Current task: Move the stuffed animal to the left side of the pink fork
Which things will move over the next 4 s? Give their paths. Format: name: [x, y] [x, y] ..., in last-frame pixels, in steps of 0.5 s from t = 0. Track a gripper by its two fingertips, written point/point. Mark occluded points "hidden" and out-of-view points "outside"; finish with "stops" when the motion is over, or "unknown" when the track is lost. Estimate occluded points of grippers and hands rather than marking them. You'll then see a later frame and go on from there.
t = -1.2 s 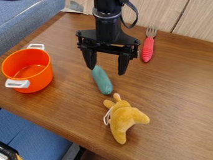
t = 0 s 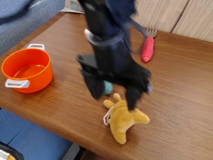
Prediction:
yellow stuffed animal: [124, 118] [125, 120] [125, 120] [125, 94] [123, 51] [115, 31] [104, 28] [107, 30] [107, 31]
teal toy cucumber: [102, 80] [102, 80] [102, 80] [101, 76] [100, 72] stops
black robot gripper: [97, 99]/[131, 110] [112, 118]/[139, 131] [115, 122]/[137, 132] [114, 97]/[135, 103] [113, 55]/[133, 57] [106, 36]/[124, 35] [97, 32]/[112, 31] [95, 32]/[119, 33] [94, 28]/[120, 28]

